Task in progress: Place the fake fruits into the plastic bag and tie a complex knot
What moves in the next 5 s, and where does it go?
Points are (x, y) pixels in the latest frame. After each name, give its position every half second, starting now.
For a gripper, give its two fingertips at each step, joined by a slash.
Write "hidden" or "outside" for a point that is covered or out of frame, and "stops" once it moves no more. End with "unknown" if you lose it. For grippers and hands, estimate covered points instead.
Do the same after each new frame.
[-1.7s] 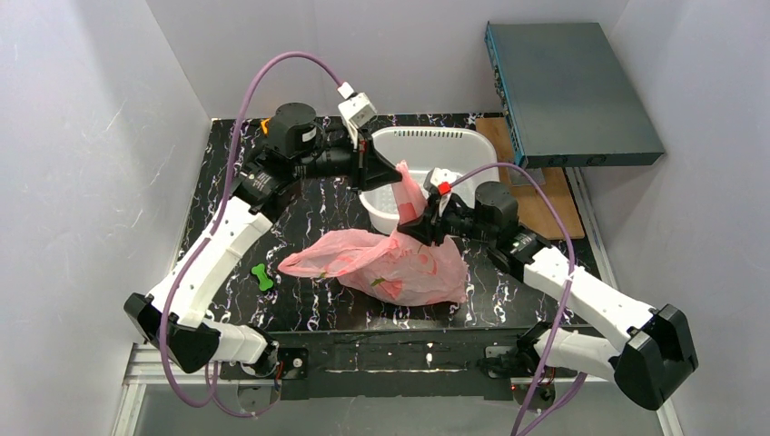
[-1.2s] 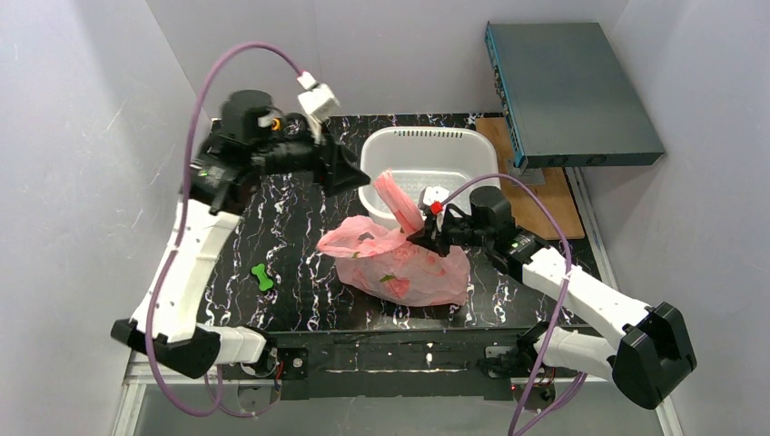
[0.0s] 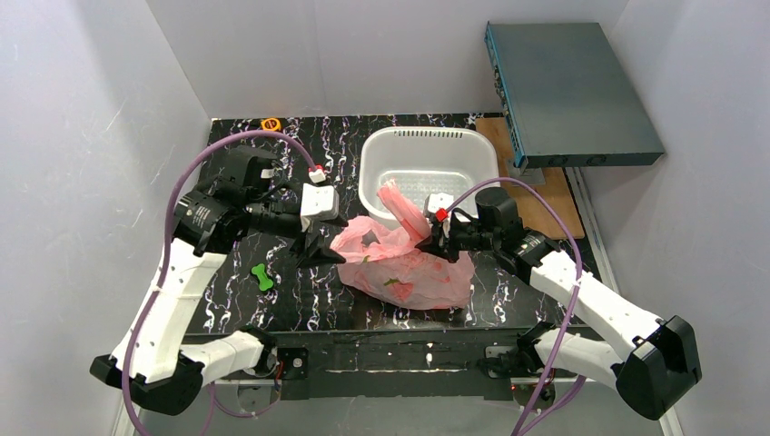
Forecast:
robot's left gripper: (350, 228)/(348, 259) (352, 228)/(352, 228) (352, 217)/(352, 217) (352, 214)/(352, 214) (349, 203)/(349, 203) (339, 198)/(339, 198) (338, 204)/(338, 204) (343, 208)/(343, 208) (346, 207)/(346, 207) (376, 197)/(376, 197) (376, 205)/(376, 205)
robot's right gripper: (415, 246)/(415, 246) (418, 233)/(426, 214) (396, 212)/(405, 177) (345, 227)/(350, 191) (346, 246)/(347, 237) (351, 258)/(352, 233) (370, 241)/(375, 205) (446, 218)/(468, 186) (442, 218)/(455, 196) (421, 208)/(421, 208) (433, 206)/(443, 187)

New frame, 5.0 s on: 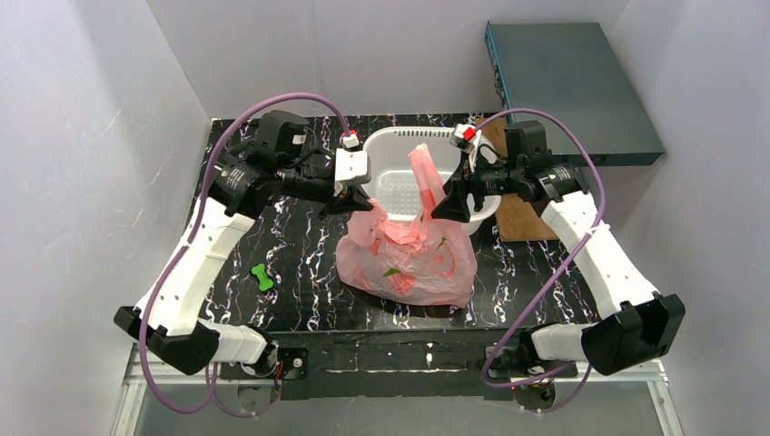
robot's left gripper: (376, 208)/(376, 208) (376, 211)/(376, 211) (382, 206)/(382, 206) (413, 197)/(413, 197) (423, 197)/(423, 197) (415, 183)/(418, 202) (378, 152)/(385, 175) (400, 177)/(400, 177) (392, 177)/(392, 177) (385, 165)/(385, 165) (384, 195)/(384, 195)
robot's right gripper: (431, 213)/(439, 193) (435, 201)/(445, 182) (421, 204)/(421, 204) (407, 222)/(408, 213) (401, 223)/(402, 207) (401, 217)/(401, 217) (403, 218)/(403, 218) (403, 219)/(403, 219) (410, 220)/(410, 219) (413, 228)/(413, 228) (413, 232)/(413, 232)

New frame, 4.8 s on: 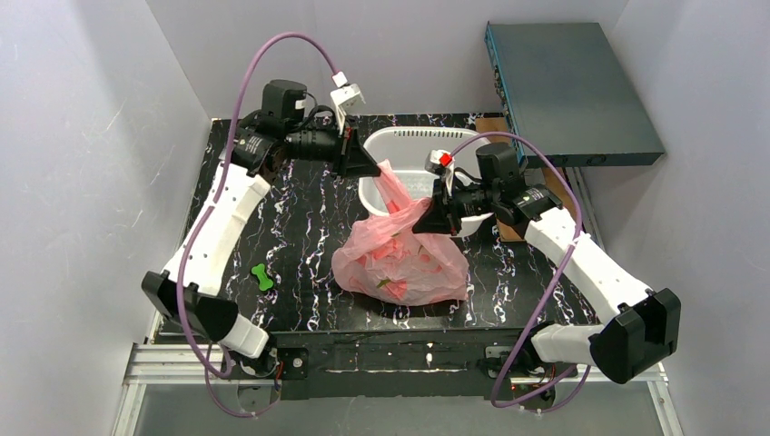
pink plastic bag with fake fruits: (399, 255) (400, 262) (402, 269) (402, 266) (401, 267) (383, 284) (379, 288) (380, 289) (376, 292) stops
robot's left gripper: (382, 171)/(382, 171) (398, 239)/(398, 239) (392, 239)/(392, 239) (397, 244)/(397, 244) (384, 239)/(384, 239) (370, 249)/(370, 249) (380, 259)/(380, 259) (378, 264)/(378, 264) (381, 262)/(381, 262) (390, 268)/(390, 268) (391, 268)/(391, 268)
robot's right gripper: (412, 229)/(412, 229) (413, 235)/(413, 235) (414, 246)/(417, 234) (411, 223)/(411, 223) (403, 231)/(403, 231) (352, 241)/(353, 239) (419, 249)/(425, 233) (417, 257)/(419, 254) (375, 271)/(385, 258) (360, 269)/(370, 252) (402, 268)/(404, 256)

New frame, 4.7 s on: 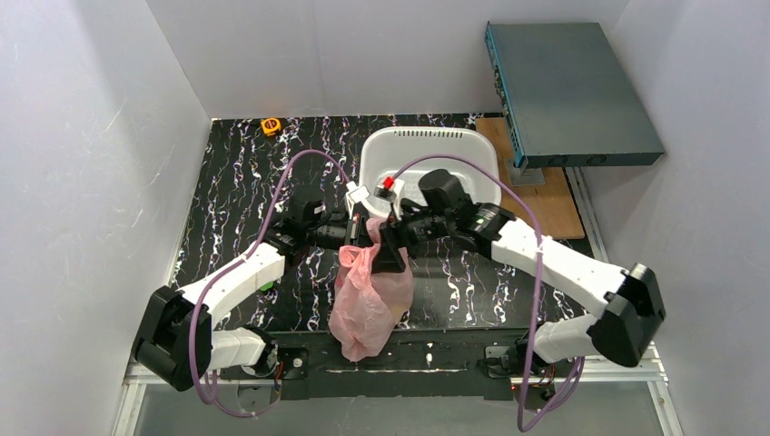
pink plastic bag with fake fruits: (371, 296) (372, 295) (373, 294) (374, 293) (376, 291) (377, 290) (378, 289) (380, 290) (386, 287) (389, 284) (387, 281)
robot's left gripper: (391, 268)/(391, 268) (391, 268)/(391, 268) (393, 266)/(393, 266) (394, 264)/(394, 264) (393, 268)/(393, 268) (376, 258)/(380, 261) (339, 236)/(347, 257) (360, 251)/(366, 265) (347, 247)/(347, 247) (332, 255)/(332, 255) (323, 260)/(323, 260)
robot's right gripper: (369, 268)/(378, 249) (404, 270)/(405, 264) (393, 271)/(396, 263) (386, 269)/(390, 258) (389, 263)/(389, 262) (390, 260)/(390, 260) (392, 258)/(392, 258) (394, 259)/(394, 259) (413, 253)/(413, 253) (444, 255)/(444, 255) (453, 270)/(453, 270)

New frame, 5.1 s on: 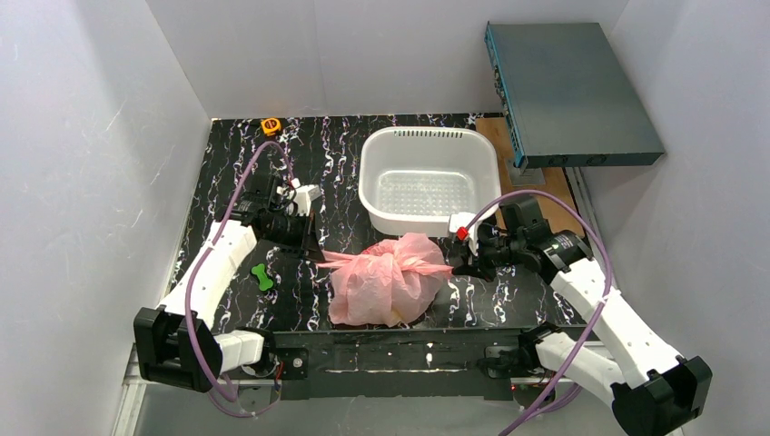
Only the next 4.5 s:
pink plastic bag with fake fruits: (386, 281) (385, 279) (384, 277) (383, 278) (395, 279) (404, 280) (397, 277) (371, 264) (371, 273) (371, 273)
robot's left gripper: (323, 260)/(323, 260) (331, 251)/(331, 251) (328, 250)/(328, 250) (296, 241)/(296, 241) (273, 255)/(273, 255) (327, 244)/(340, 262) (339, 265)/(339, 265) (304, 240)/(304, 240) (277, 230)/(300, 243) (253, 197)/(285, 204)
robot's right gripper: (453, 271)/(453, 271) (438, 282)/(441, 259) (436, 269)/(436, 269) (456, 252)/(456, 252) (485, 276)/(485, 276) (474, 267)/(474, 267) (473, 269)/(473, 269) (438, 254)/(438, 254) (443, 258)/(452, 234) (473, 221)/(496, 202)

